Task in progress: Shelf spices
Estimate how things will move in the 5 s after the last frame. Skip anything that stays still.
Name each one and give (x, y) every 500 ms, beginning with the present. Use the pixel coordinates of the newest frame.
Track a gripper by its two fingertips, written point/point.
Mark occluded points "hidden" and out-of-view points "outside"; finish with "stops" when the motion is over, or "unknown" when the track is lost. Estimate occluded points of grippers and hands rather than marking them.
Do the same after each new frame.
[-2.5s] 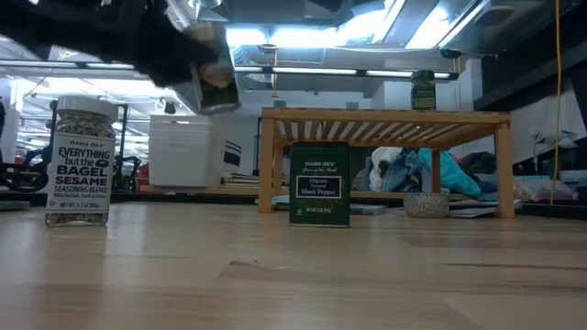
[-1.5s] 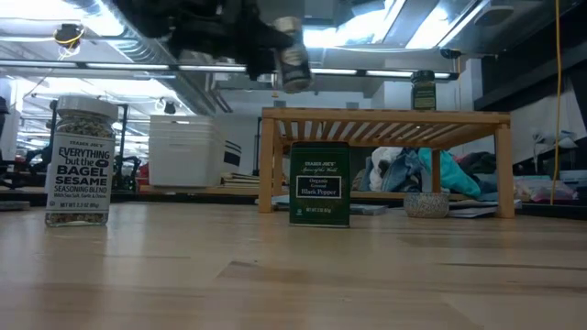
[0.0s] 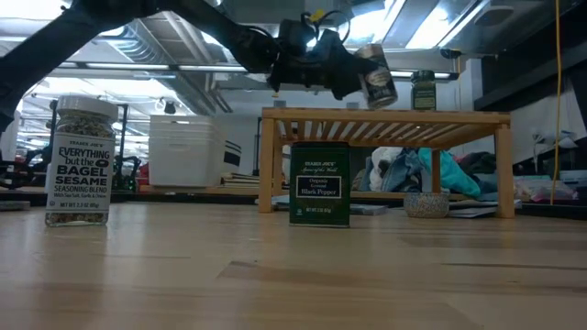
gold spice canister: (375, 77) (371, 82) (366, 89) stops
robot's left gripper: (375, 75)/(374, 63) (372, 84)/(372, 72) (373, 86)/(373, 74) (379, 70)/(381, 59) (369, 42)/(373, 29) (316, 33)/(316, 14) (224, 12)/outside (144, 28)/(139, 5) (91, 99)/(89, 88) (50, 100)/(47, 70) (56, 118)/(52, 95)

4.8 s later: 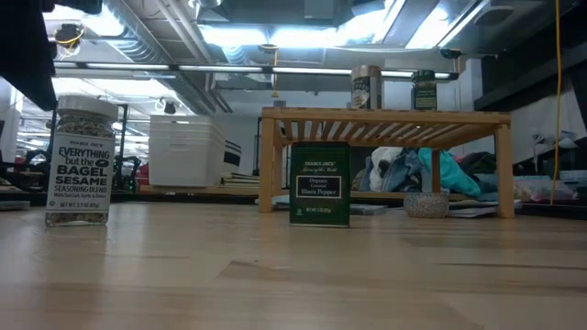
bagel sesame seasoning jar: (82, 161) (83, 162) (84, 162) (99, 153) (122, 132) (175, 62) (229, 13) (280, 45) (305, 65) (309, 81) (309, 88)
robot's left gripper: (55, 103)/(51, 72) (80, 133)/(77, 117) (102, 163)/(106, 161) (126, 165)/(128, 166) (147, 129)/(153, 129) (187, 35)/(193, 27) (241, 14)/(242, 3) (296, 45)/(294, 33) (322, 71)/(321, 60) (325, 86)/(325, 78) (313, 100)/(313, 94)

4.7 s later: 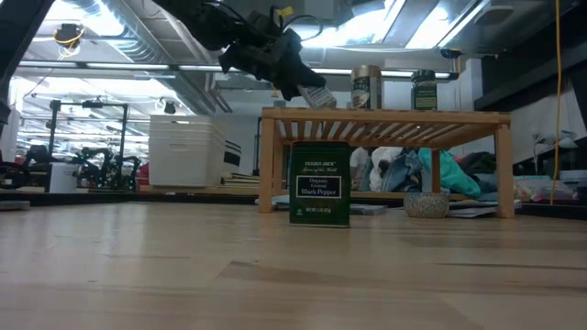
robot's left gripper: (323, 89)/(323, 81) (312, 102)/(312, 96) (319, 100)/(320, 91) (329, 89)/(331, 81) (332, 79)/(334, 70) (316, 33)/(319, 21) (251, 34)/(248, 14) (219, 74)/(207, 60) (230, 135)/(224, 121) (246, 166)/(240, 152) (285, 185)/(283, 175)

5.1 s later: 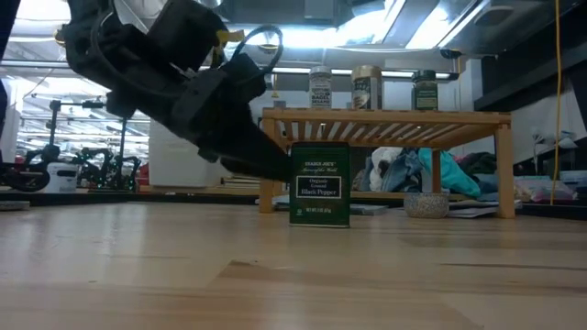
green black pepper tin: (319, 184) (319, 184) (321, 166) (323, 144) (325, 122) (288, 65) (282, 63) (291, 87) stops
robot's left gripper: (292, 177)/(291, 166) (316, 148)/(313, 133) (333, 182)/(334, 171) (344, 172)/(345, 168) (347, 112)/(347, 105) (302, 57)/(303, 52) (294, 55)/(294, 50) (303, 87)/(304, 83) (305, 86)/(307, 77) (315, 53)/(318, 44) (261, 9)/outside

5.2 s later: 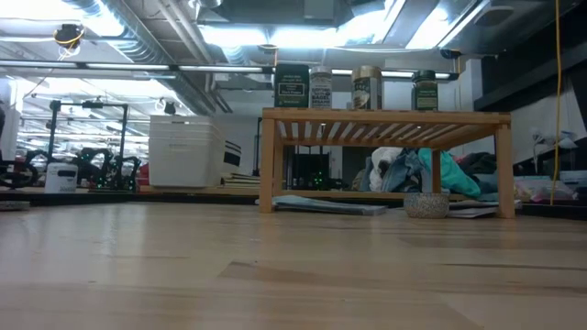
robot's left gripper: outside outside (129, 34)/(103, 2) (132, 42)/(100, 9) (132, 43)/(99, 10) (136, 45)/(106, 12) (138, 46)/(110, 14) stops
robot's right gripper: outside outside outside outside outside outside outside outside outside outside outside/(561, 15)

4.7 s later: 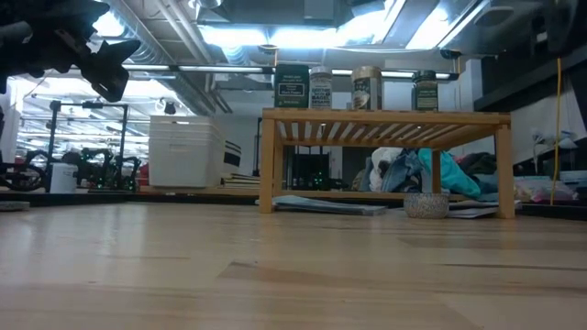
robot's left gripper: (138, 47)/(110, 14) (138, 51)/(110, 19) (138, 52)/(110, 19) (138, 51)/(110, 19) (138, 53)/(110, 20) (135, 68)/(110, 35) (134, 76)/(107, 48) stops
robot's right gripper: outside outside/(555, 15) outside/(505, 19) outside/(515, 8) (565, 25)/(484, 68) (532, 47)/(472, 82) stops

